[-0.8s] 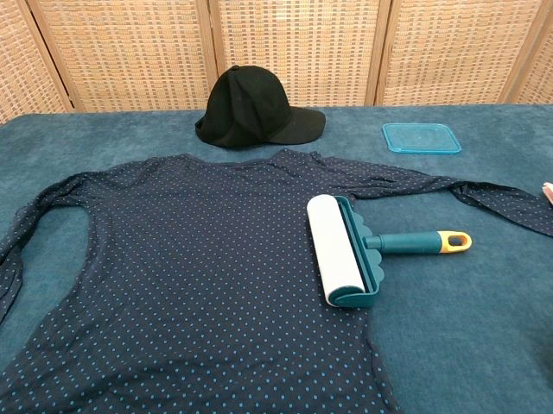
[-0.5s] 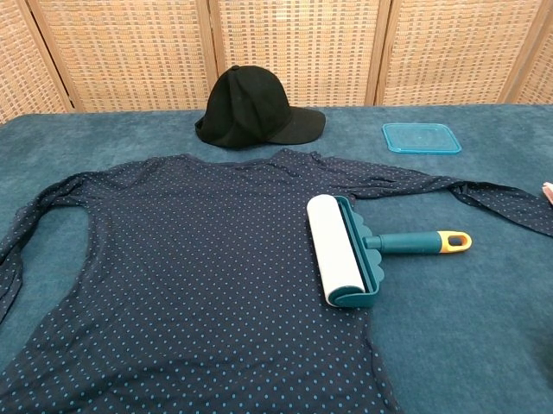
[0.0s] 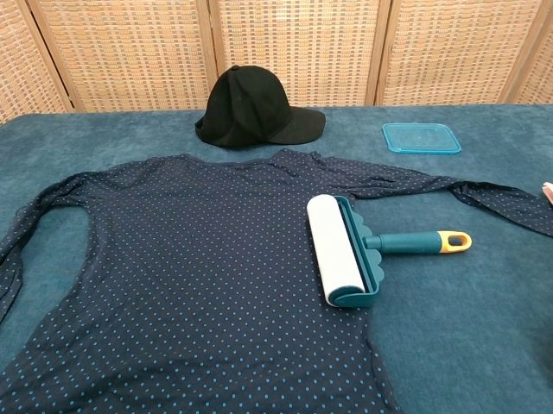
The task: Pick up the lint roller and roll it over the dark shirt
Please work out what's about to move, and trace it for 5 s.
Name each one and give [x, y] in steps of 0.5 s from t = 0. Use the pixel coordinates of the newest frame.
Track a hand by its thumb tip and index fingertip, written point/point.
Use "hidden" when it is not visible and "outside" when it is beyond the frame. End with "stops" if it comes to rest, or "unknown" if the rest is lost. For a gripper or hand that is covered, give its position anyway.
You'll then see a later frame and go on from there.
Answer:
teal lint roller with white roll: [365, 249] [365, 249] [365, 249] [365, 249] [364, 248] [350, 231] [307, 225] [264, 267] [302, 251] [340, 230] [309, 250]
five-fingered robot hand: outside [506, 211]/[462, 164] [453, 244]/[423, 205] [427, 253]/[401, 220] [408, 254]/[389, 229] [392, 225]/[377, 208] [352, 203]/[334, 187] [306, 233]/[285, 222] [340, 220]/[320, 211] [373, 201]/[355, 194] [341, 222]/[322, 215]

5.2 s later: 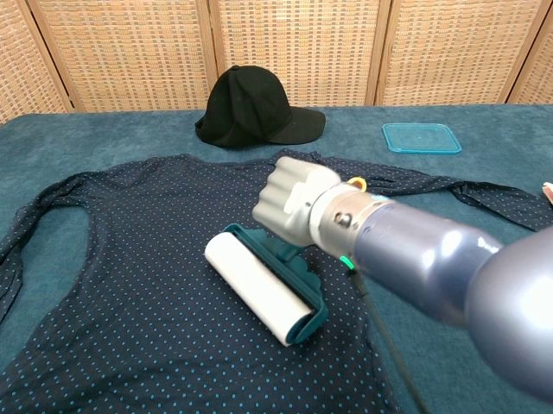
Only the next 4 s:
teal lint roller with white roll: [278, 270] [271, 274] [349, 234] [342, 236] [271, 279] [295, 259] [363, 232] [366, 239] [366, 239]
five-fingered robot hand: [311, 242]/[292, 235] [302, 245]/[283, 238] [384, 207]/[364, 200] [378, 210]/[358, 202] [301, 249]/[282, 242] [326, 230]/[307, 223] [410, 202]/[366, 168] [477, 183]/[407, 96] [551, 162]/[499, 49]

